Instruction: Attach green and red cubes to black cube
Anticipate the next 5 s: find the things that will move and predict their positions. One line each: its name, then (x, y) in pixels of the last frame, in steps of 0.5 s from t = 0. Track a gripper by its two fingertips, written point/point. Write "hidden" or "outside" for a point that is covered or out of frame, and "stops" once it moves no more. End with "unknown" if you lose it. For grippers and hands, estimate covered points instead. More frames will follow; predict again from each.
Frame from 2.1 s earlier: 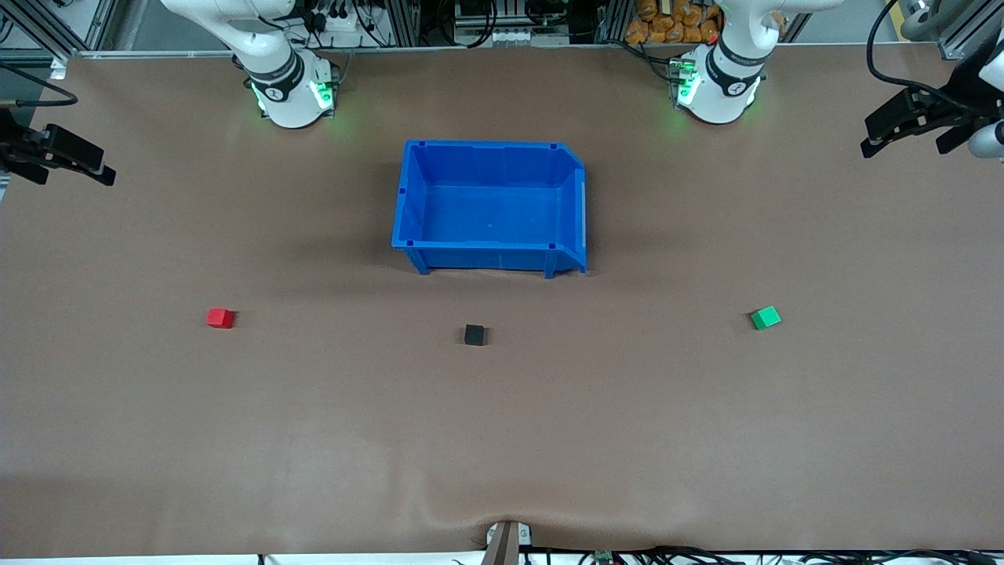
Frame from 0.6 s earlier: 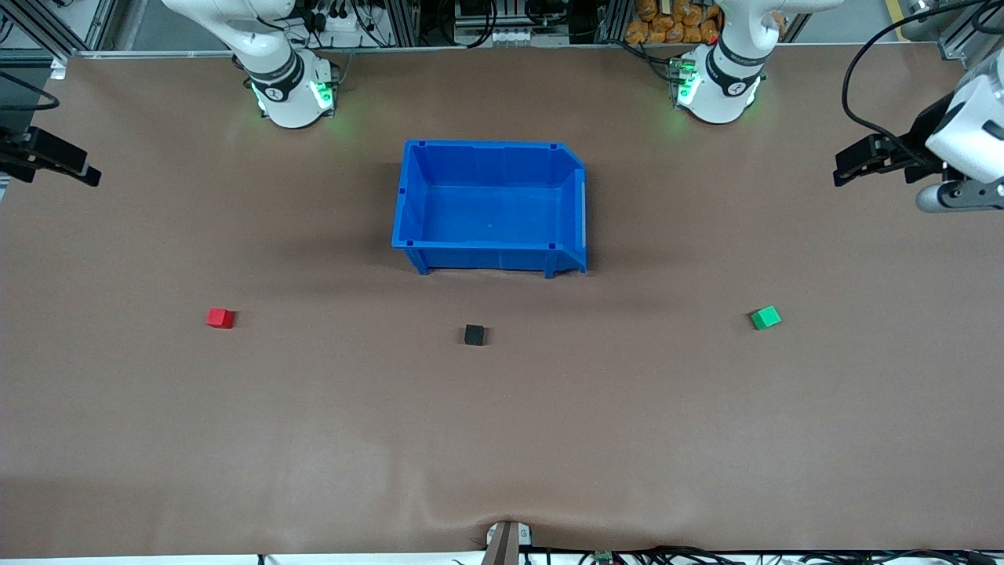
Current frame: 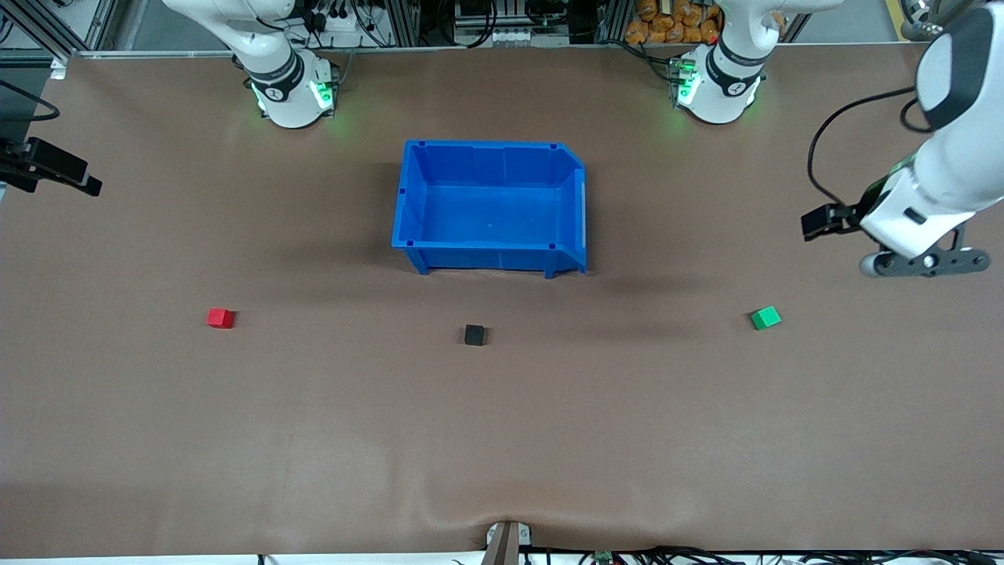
green cube: (766, 317) (766, 317) (766, 317) (766, 317) (765, 317) (762, 318) (752, 322) (726, 325) (678, 327) (621, 328) (563, 329)
robot's left gripper: (812, 239)/(873, 236) (777, 282)/(829, 280) (764, 298)/(809, 294) (765, 326)/(803, 315) (755, 333)/(791, 318) (756, 331)/(782, 317) (760, 330)/(774, 322) (733, 334)/(746, 321) (675, 331)/(684, 315) (603, 333)/(610, 316) (566, 335)/(570, 317)
robot's right gripper: (38, 186)/(97, 189) (40, 189)/(99, 193) (39, 190)/(98, 193) (22, 205)/(81, 209) (79, 228)/(134, 231) (121, 287)/(168, 292) (140, 322)/(185, 325) (174, 322)/(215, 322) (188, 323)/(227, 321) (202, 314)/(239, 312) (212, 310)/(234, 309)

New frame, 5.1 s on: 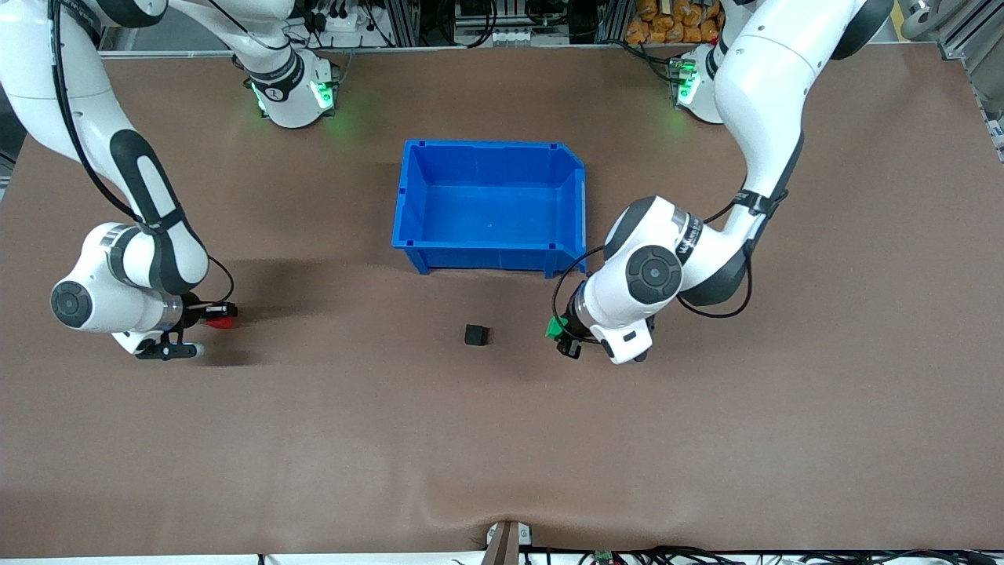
green cube: (557, 330) (535, 331) (514, 334) (500, 336) (491, 339) (490, 340) (493, 334) (498, 331) stops
red cube: (221, 319) (210, 333) (231, 353) (304, 359) hidden hidden hidden hidden hidden hidden hidden
robot's left gripper: (563, 335)/(568, 317) (542, 338)/(546, 320) (521, 342)/(524, 325) (507, 342)/(509, 326) (499, 346)/(500, 330) (497, 345)/(498, 329) (503, 336)/(504, 320) (507, 336)/(509, 314) (522, 351)/(528, 309) (587, 358)/(603, 313) (654, 340)/(684, 298)
robot's right gripper: (214, 310)/(233, 309) (205, 327)/(222, 321) (220, 358)/(230, 341) (298, 371)/(298, 352) (381, 355)/(379, 337) (430, 343)/(428, 326) (429, 345)/(429, 327) (433, 347)/(434, 330) (441, 344)/(443, 326) (457, 335)/(459, 318) (458, 342)/(462, 308)

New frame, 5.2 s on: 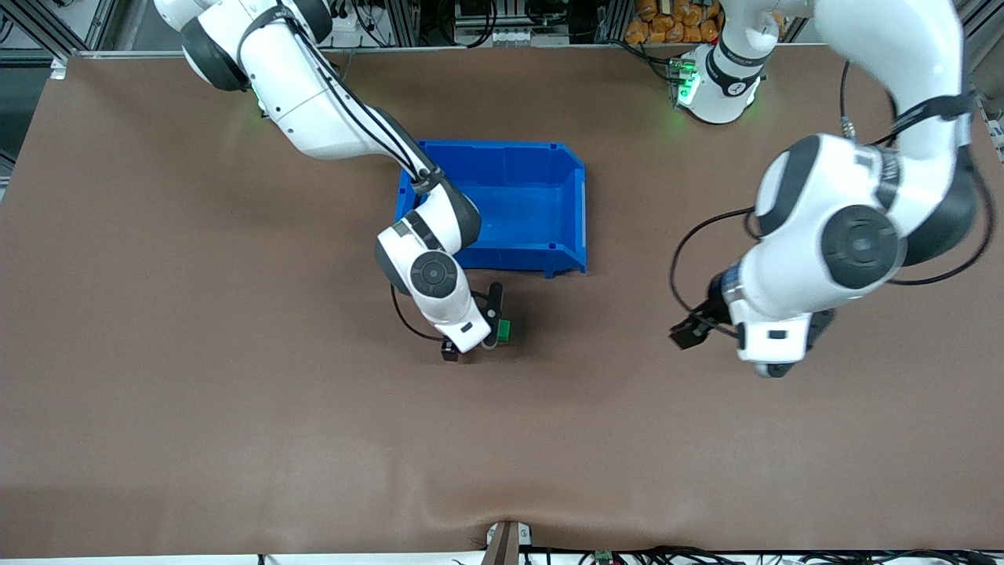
robot's left gripper: (681, 331)/(718, 293) (759, 301)/(807, 273) (819, 274)/(877, 257) (823, 247)/(883, 233) (822, 209)/(883, 196) (825, 207)/(885, 194) (830, 208)/(892, 194) (835, 205)/(896, 190) (852, 205)/(916, 188) (854, 202)/(918, 185) (864, 200)/(932, 186)
robot's right gripper: (455, 348)/(461, 309) (407, 368)/(420, 326) (304, 373)/(337, 330) (117, 339)/(176, 304) (17, 241)/(90, 224) (30, 185)/(94, 180) (43, 178)/(105, 180) (44, 184)/(106, 185) (35, 184)/(99, 186) stops

